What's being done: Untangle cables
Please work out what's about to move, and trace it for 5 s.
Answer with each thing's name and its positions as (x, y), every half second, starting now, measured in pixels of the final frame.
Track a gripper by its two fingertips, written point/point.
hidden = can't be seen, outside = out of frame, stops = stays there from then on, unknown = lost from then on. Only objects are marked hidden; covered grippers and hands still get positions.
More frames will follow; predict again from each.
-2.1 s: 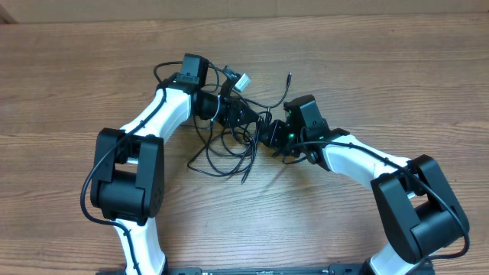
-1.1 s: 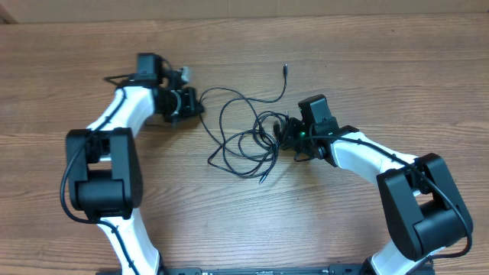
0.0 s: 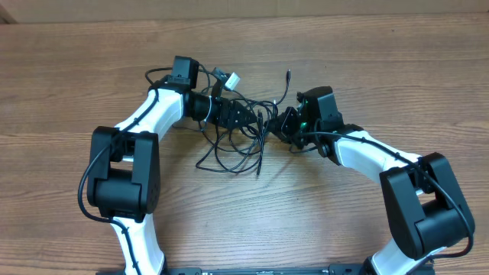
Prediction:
robot's left gripper: (247, 117)/(256, 119) (241, 118)/(242, 118) (247, 119)/(247, 119) (254, 121)/(254, 121) (253, 118)/(253, 118) (228, 118)/(228, 118) (225, 117)/(226, 117) (226, 117)/(226, 117) (228, 117)/(228, 117) (242, 116)/(242, 116) (247, 116)/(247, 116)
robot's right gripper: (266, 124)/(266, 124) (260, 129)/(265, 132) (262, 129)/(267, 132) (256, 134)/(263, 137) (256, 135)/(256, 135) (246, 133)/(246, 133) (263, 146)/(264, 146) (259, 156)/(259, 156) (255, 143)/(268, 148) (258, 128)/(275, 134) (257, 130)/(273, 137)

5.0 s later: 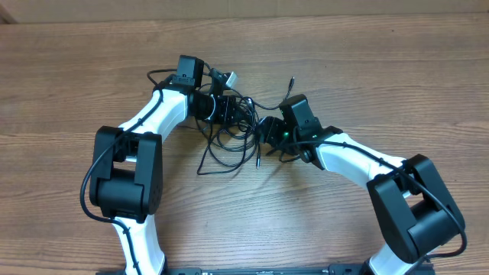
robot's left gripper: (246, 116)/(246, 116) (251, 116)/(251, 116) (251, 116)/(251, 116) (251, 116)/(251, 116) (251, 116)/(251, 116) (251, 116)/(251, 116) (251, 116)/(251, 116) (240, 115)/(240, 115) (236, 114)/(236, 114) stops
robot's right gripper: (257, 131)/(274, 138) (255, 132)/(269, 138) (254, 131)/(265, 135) (256, 132)/(263, 135) (255, 132)/(261, 134) (257, 133)/(257, 133) (256, 134)/(256, 134) (251, 135)/(252, 135) (251, 135)/(251, 135) (247, 143)/(247, 143) (249, 146)/(249, 146)

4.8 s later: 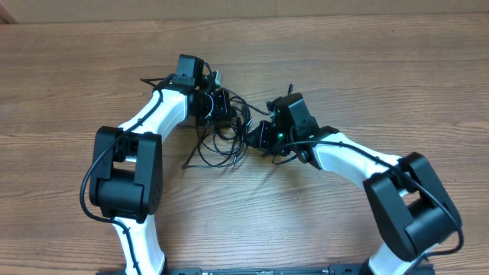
robot's right gripper: (246, 141)/(247, 141) (252, 152)/(252, 152) (247, 161)/(247, 161) (249, 155)/(252, 156) (241, 150)/(263, 156) (242, 148)/(264, 156) (244, 148)/(265, 155) (244, 149)/(265, 155) (245, 149)/(263, 155) (249, 147)/(264, 154) (265, 125)/(274, 132)

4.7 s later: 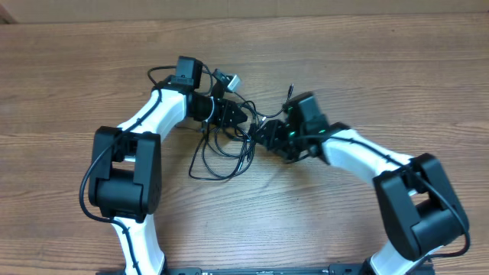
tangled black cables: (231, 138) (233, 135) (234, 133) (238, 137) (239, 139) (239, 137) (235, 135) (236, 135) (237, 135) (238, 133) (238, 131)
robot's left gripper: (246, 117)/(246, 117) (239, 106)/(239, 106) (241, 104)/(241, 104) (251, 113)/(251, 113) (254, 119)/(254, 119) (252, 115)/(252, 115) (242, 113)/(242, 113) (244, 110)/(244, 110) (248, 111)/(248, 111) (250, 110)/(250, 110) (248, 98)/(248, 98)
robot's right gripper: (255, 138)/(267, 146) (261, 125)/(269, 132) (264, 119)/(271, 126) (267, 122)/(276, 130) (268, 132)/(274, 135) (274, 135)/(274, 135) (264, 125)/(281, 135) (259, 123)/(272, 130) (255, 126)/(267, 132) (256, 124)/(270, 130) (260, 121)/(274, 128)

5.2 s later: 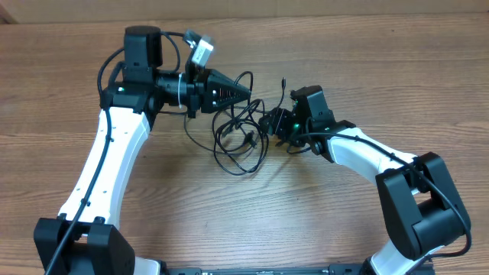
tangled black cables: (238, 130) (238, 123) (238, 116) (239, 110) (243, 111) (246, 112) (238, 113) (228, 112) stops
robot's left gripper: (248, 92)/(248, 92) (239, 65)/(239, 65) (200, 48)/(200, 48) (183, 44)/(183, 44) (186, 51)/(185, 51) (168, 52)/(168, 52) (136, 72)/(136, 72) (143, 73)/(143, 73) (175, 62)/(175, 62) (180, 65)/(180, 65) (183, 66)/(183, 66)
robot's right gripper: (262, 123)/(277, 130) (271, 125)/(286, 133) (277, 126)/(294, 135) (292, 125)/(307, 136) (308, 122)/(323, 135) (321, 120)/(336, 136) (325, 121)/(340, 137) (304, 112)/(321, 125) (271, 114)/(288, 116) (248, 112)/(272, 107) (252, 113)/(268, 111)

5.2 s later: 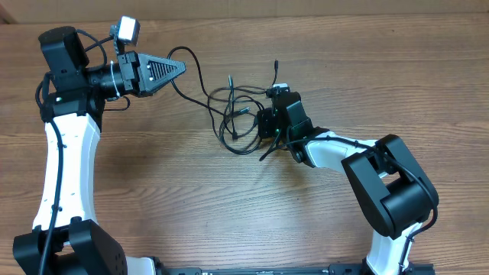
tangled black cables: (233, 111) (253, 105) (274, 123) (274, 121) (272, 120) (268, 119) (264, 119) stops
robot's left gripper: (184, 67)/(184, 66) (179, 65)/(179, 65) (155, 60)/(155, 60) (155, 62)/(155, 62) (168, 87)/(183, 79) (207, 88)/(232, 103) (220, 90)/(237, 103) (238, 88)/(248, 103) (256, 85)/(262, 108) (261, 87)/(264, 105) (264, 92)/(266, 104)
robot's right gripper: (261, 114)/(261, 114) (293, 117)/(293, 117) (329, 122)/(329, 122) (329, 122)/(329, 122) (325, 122)/(325, 122) (300, 123)/(300, 123) (294, 125)/(295, 125) stops

